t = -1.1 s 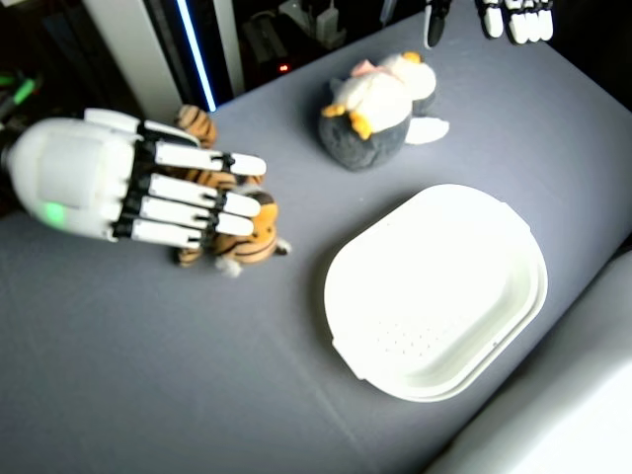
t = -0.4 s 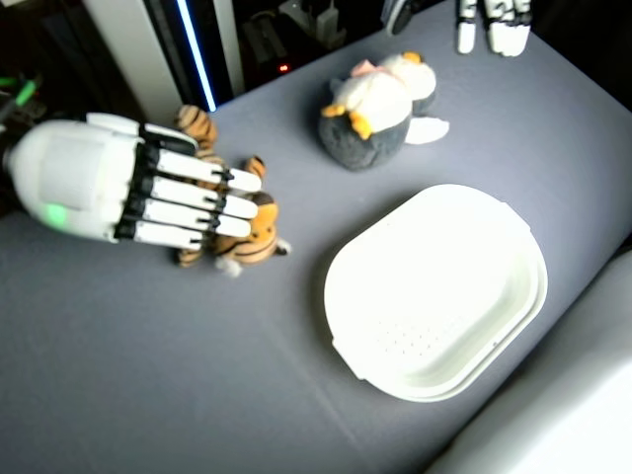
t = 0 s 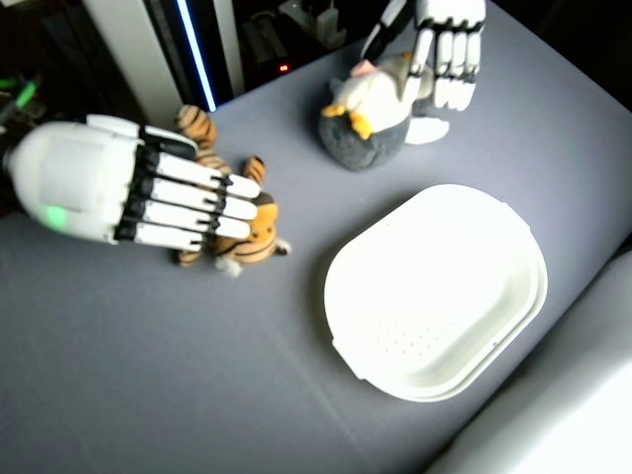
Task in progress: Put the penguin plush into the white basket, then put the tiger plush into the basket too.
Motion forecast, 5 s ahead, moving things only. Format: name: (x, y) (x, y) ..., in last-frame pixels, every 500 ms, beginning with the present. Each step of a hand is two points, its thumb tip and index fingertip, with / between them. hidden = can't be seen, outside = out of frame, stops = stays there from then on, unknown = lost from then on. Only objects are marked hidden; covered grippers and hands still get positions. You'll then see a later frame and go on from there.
grey and white penguin plush: (379, 111) (398, 108) (444, 103) (457, 160) (469, 217) (475, 241) (475, 241) stops
orange striped tiger plush: (219, 198) (219, 198) (219, 198) (219, 198) (219, 198) (219, 198) (218, 199) (222, 199) (265, 220) (360, 278) (428, 322)
left five-fingered robot hand: (196, 150)/(258, 190) (196, 153)/(257, 188) (197, 158)/(259, 193) (196, 155)/(258, 185) (195, 151)/(257, 177) (196, 124)/(254, 126) (192, 133)/(243, 137) (200, 155)/(241, 171) (253, 164)/(289, 171) (364, 202)/(401, 202) (444, 237)/(483, 237)
right five-fingered robot hand: (365, 60)/(408, 102) (406, 66)/(430, 103) (444, 52)/(478, 87) (451, 82)/(505, 115) (457, 112)/(533, 144) (441, 78)/(526, 86) (425, 46)/(508, 34) (424, 44)/(502, 29) (425, 43)/(502, 26) (423, 48)/(496, 36) (421, 53)/(490, 45)

